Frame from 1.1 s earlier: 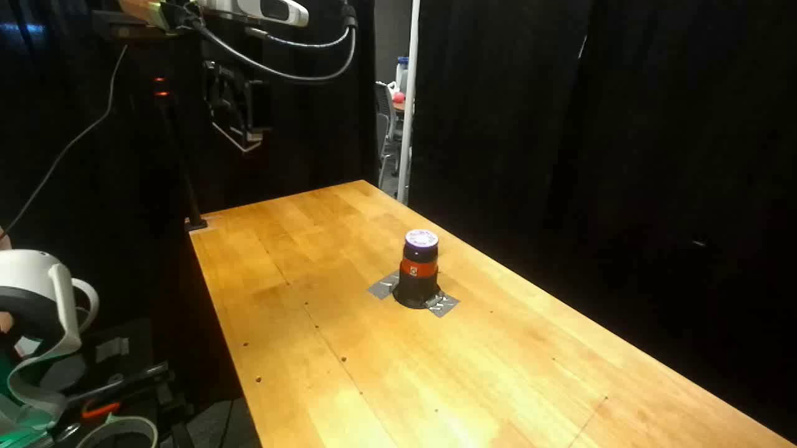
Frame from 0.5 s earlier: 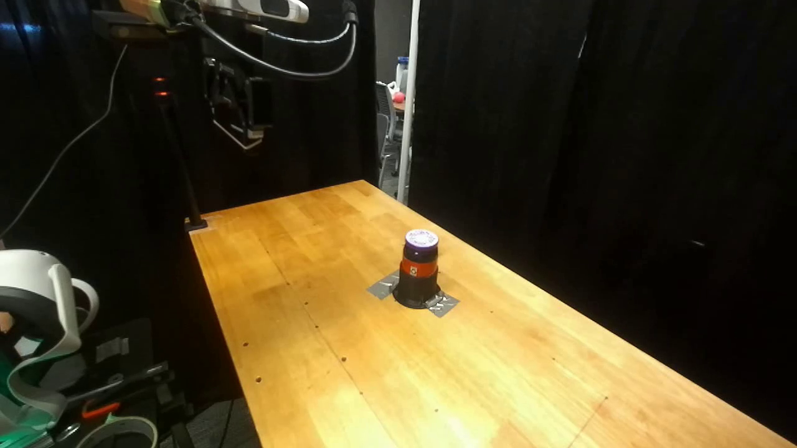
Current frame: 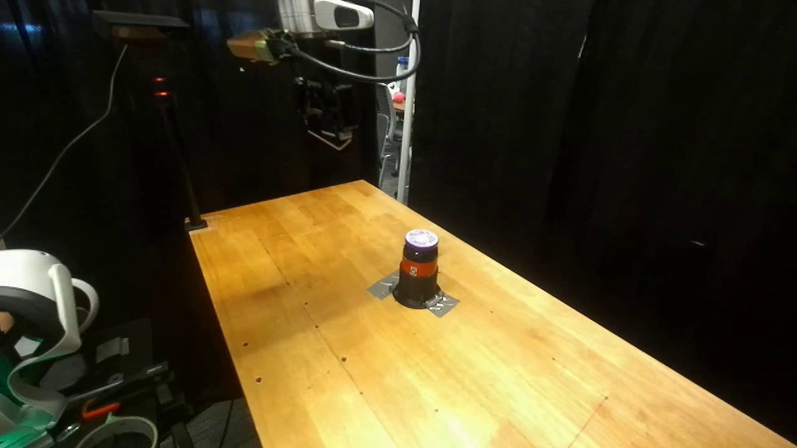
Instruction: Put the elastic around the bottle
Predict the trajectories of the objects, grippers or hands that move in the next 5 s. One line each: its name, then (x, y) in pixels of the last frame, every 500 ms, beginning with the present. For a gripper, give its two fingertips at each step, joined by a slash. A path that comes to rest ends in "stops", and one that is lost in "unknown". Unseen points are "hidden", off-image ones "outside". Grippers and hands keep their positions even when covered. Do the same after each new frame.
beige elastic band: (330, 139) (376, 181) (417, 219) (425, 230) (430, 235) (424, 240) (411, 249) (401, 259) (406, 263) (418, 249) (416, 249)
gripper: (346, 151)/(320, 140) (408, 195)/(382, 181) (429, 232)/(404, 216) (436, 248)/(412, 230) (443, 249)/(421, 230) (433, 256)/(413, 233) (415, 262)/(395, 236) (400, 273)/(382, 245) (400, 274)/(383, 245) (405, 275)/(387, 248) (411, 278)/(393, 252)

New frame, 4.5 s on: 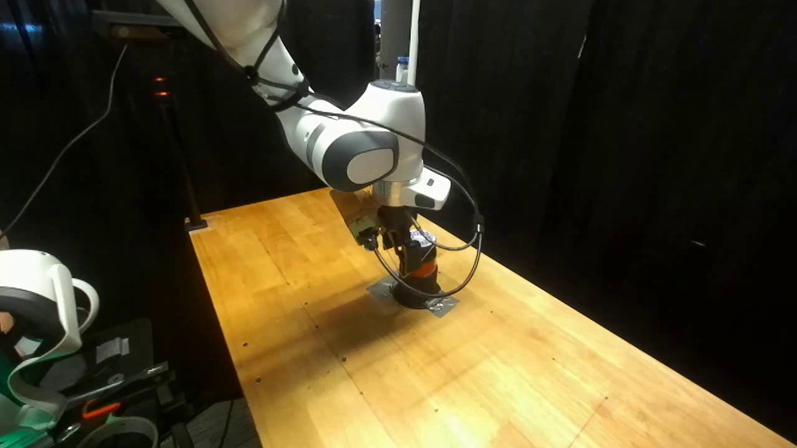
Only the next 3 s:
beige elastic band: (418, 248) (416, 250) (413, 251) (397, 256) (384, 259) (385, 254) (386, 250)
gripper: (405, 276)/(387, 248) (411, 277)/(393, 252) (413, 279)/(396, 256) (401, 278)/(384, 254) (383, 276)/(368, 253) (381, 265)/(375, 257) (384, 244)/(382, 241)

